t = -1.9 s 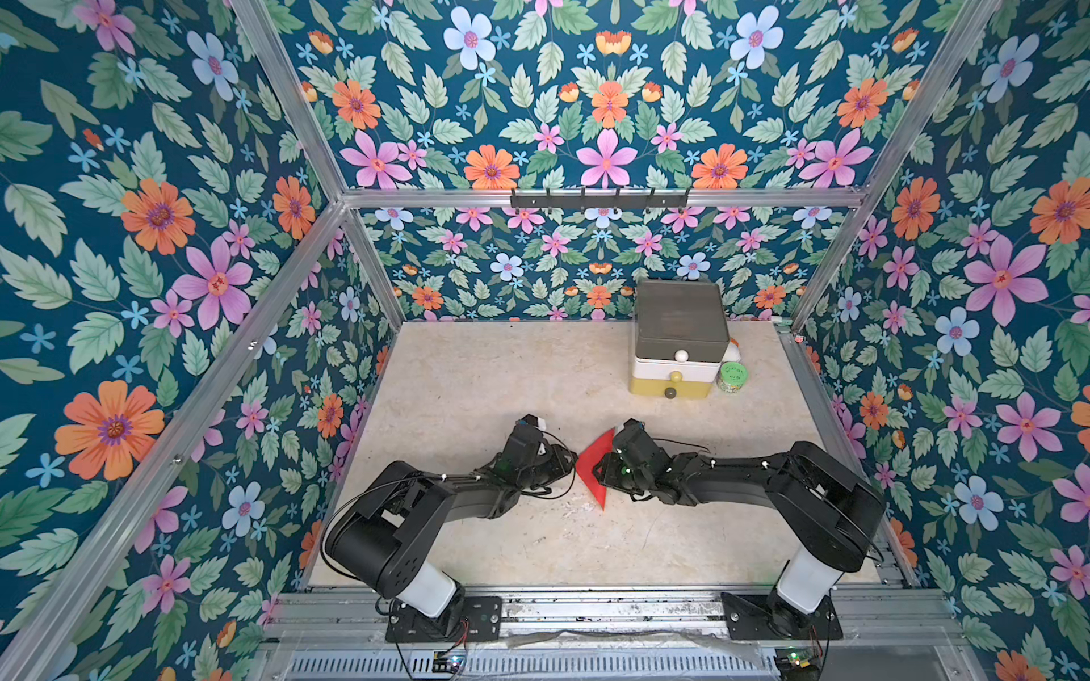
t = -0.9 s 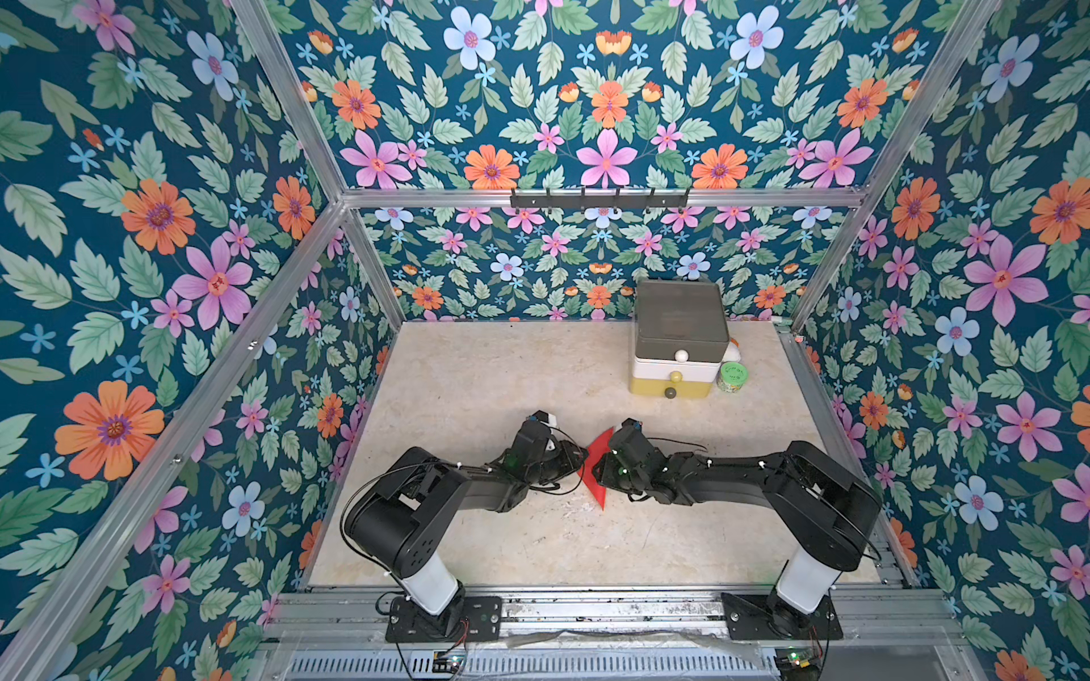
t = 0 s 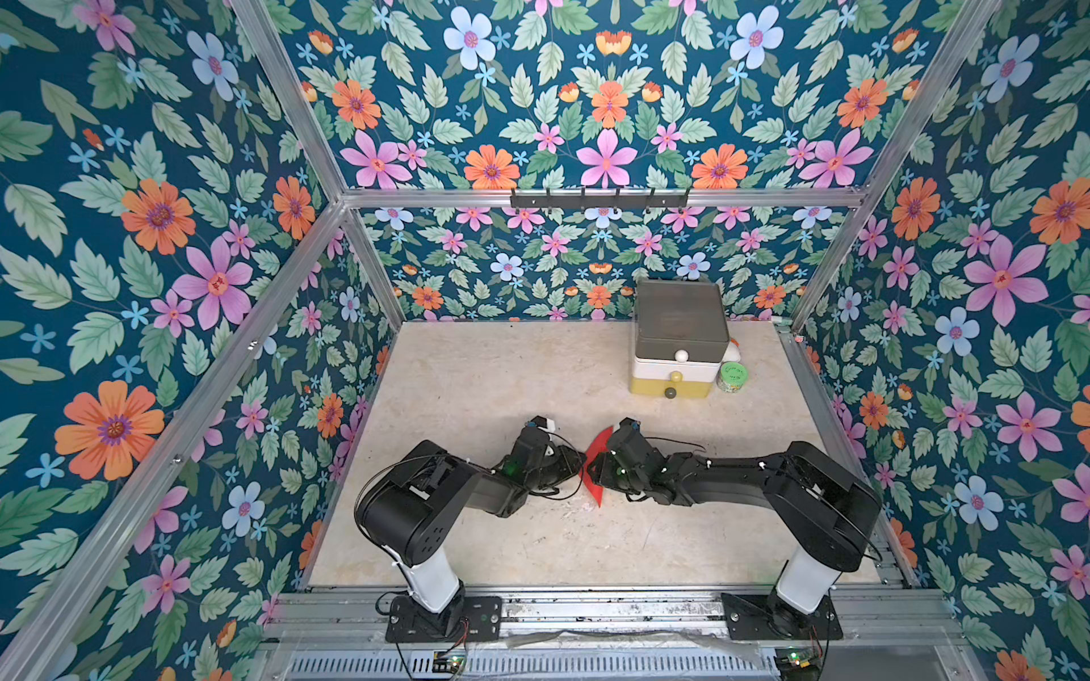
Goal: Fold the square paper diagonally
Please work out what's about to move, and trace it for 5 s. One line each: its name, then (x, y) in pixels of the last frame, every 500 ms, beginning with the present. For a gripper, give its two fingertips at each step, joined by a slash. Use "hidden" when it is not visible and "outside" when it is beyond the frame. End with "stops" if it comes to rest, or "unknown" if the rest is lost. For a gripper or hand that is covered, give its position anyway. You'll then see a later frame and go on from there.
robot's left gripper: (580, 460)/(586, 456) (578, 463)/(584, 460) (578, 464)/(584, 460) (579, 463)/(585, 460) (579, 463)/(585, 460) (579, 462)/(584, 459) (578, 463)/(583, 460) (577, 463)/(583, 461) (577, 463)/(583, 461) (597, 471)/(602, 469) (609, 477)/(613, 475)
robot's right gripper: (592, 472)/(610, 477) (620, 459)/(641, 467) (593, 455)/(596, 457) (590, 473)/(591, 474) (603, 489)/(604, 490) (605, 490)/(605, 490) (597, 456)/(598, 458) (606, 459)/(607, 460) stops

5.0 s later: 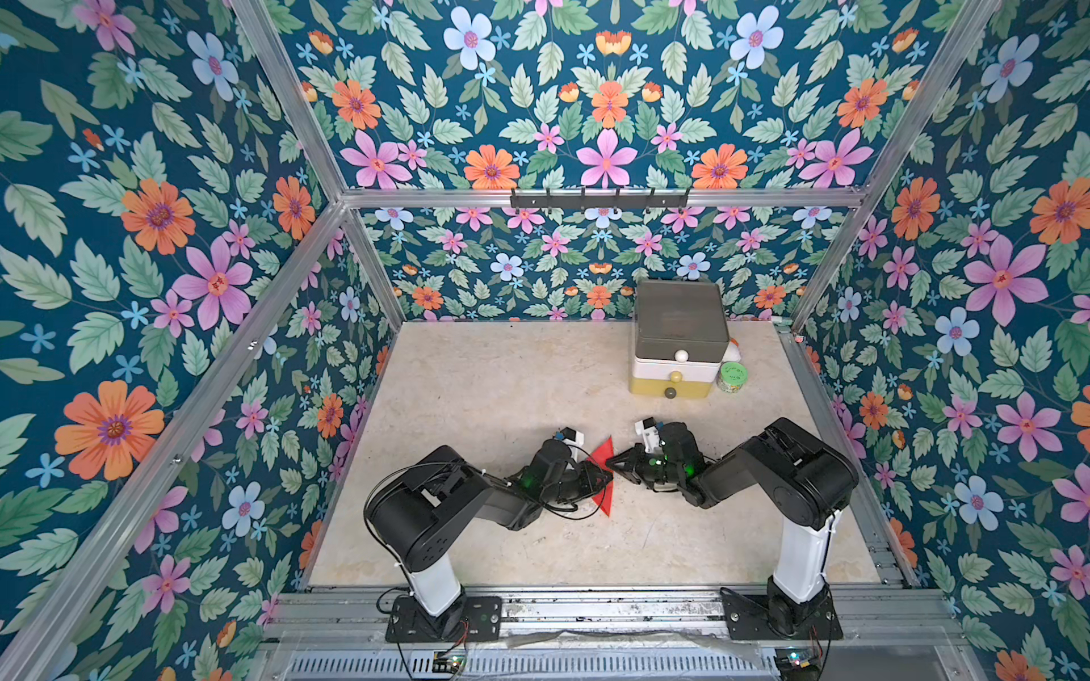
red paper: (598, 475) (598, 477) (598, 477) (598, 477) (600, 478) (601, 478) (601, 478) (604, 481) (602, 497) stops
robot's left gripper: (610, 477)/(614, 475) (618, 495)/(621, 494) (616, 517)/(619, 517) (624, 491)/(624, 491) (615, 490)/(616, 490) (622, 500)/(623, 499) (619, 517)/(620, 517) (611, 522)/(612, 522) (604, 507)/(605, 507) (612, 517)/(613, 517) (604, 516)/(605, 516)
robot's right gripper: (608, 465)/(609, 465) (608, 465)/(608, 465) (608, 464)/(608, 464) (609, 464)/(609, 464) (608, 464)/(609, 464) (608, 465)/(609, 465) (609, 465)/(609, 465) (608, 462)/(608, 463) (610, 493)/(610, 494) (604, 487)/(604, 487) (603, 486)/(604, 486)

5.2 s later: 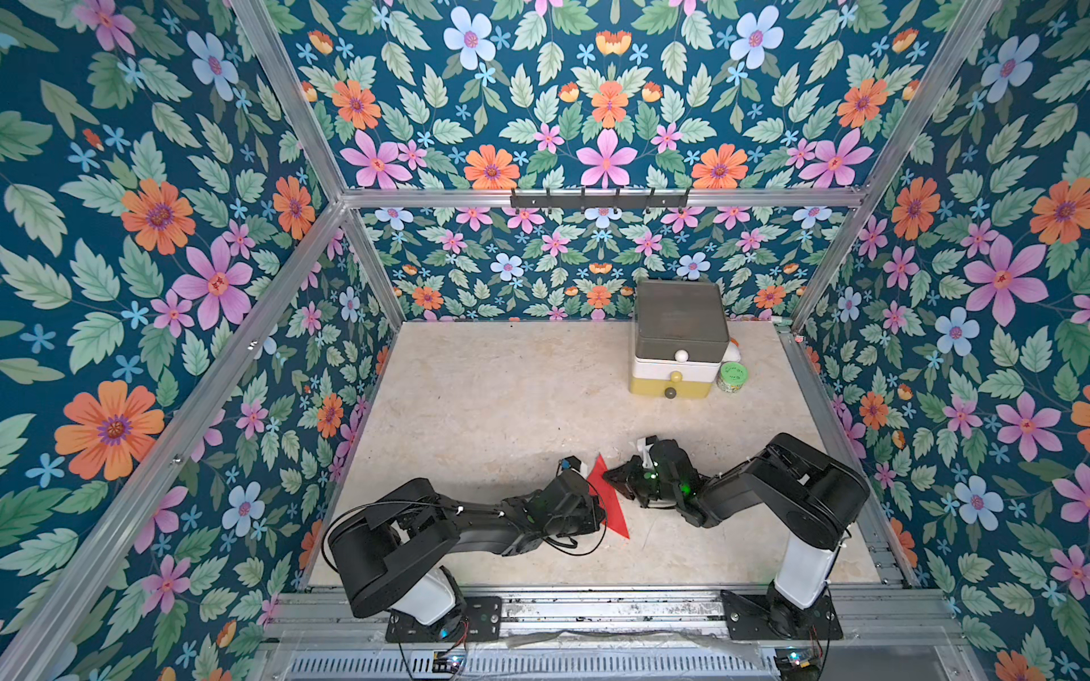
robot's left gripper: (604, 516)/(605, 516) (602, 519)/(603, 519) (605, 517)/(606, 517) (607, 517)/(607, 517) (608, 516)/(608, 515) (604, 480)/(605, 480) (612, 472)/(612, 472) (613, 470)/(614, 469) (613, 458)/(614, 458) (610, 468)/(611, 468) (608, 469)/(609, 469)
robot's right gripper: (605, 475)/(606, 475) (603, 450)/(603, 450) (618, 446)/(618, 446) (608, 467)/(608, 467) (610, 474)/(611, 474) stops

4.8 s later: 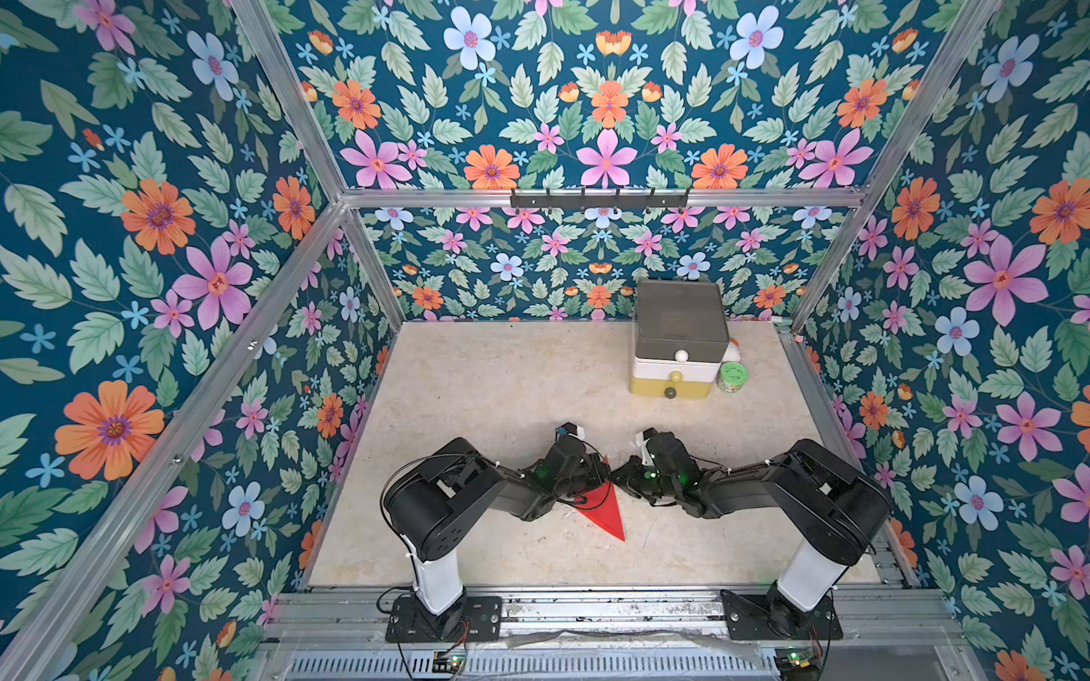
robot's left gripper: (609, 469)/(609, 468) (608, 469)/(608, 469) (609, 469)/(609, 469) (610, 468)/(611, 468) (610, 468)/(611, 468) (611, 467)/(611, 467) (617, 427)/(629, 425) (506, 384)/(544, 377) (388, 434)/(428, 407) (412, 422)/(453, 408) (423, 415)/(465, 406)
robot's right gripper: (610, 479)/(611, 479) (612, 485)/(613, 485) (614, 499)/(615, 499) (615, 519)/(615, 519) (620, 540)/(621, 540) (634, 552)/(635, 552) (647, 482)/(665, 492) (676, 421)/(717, 432) (790, 422)/(829, 453) (767, 409)/(806, 427) (748, 410)/(789, 420)

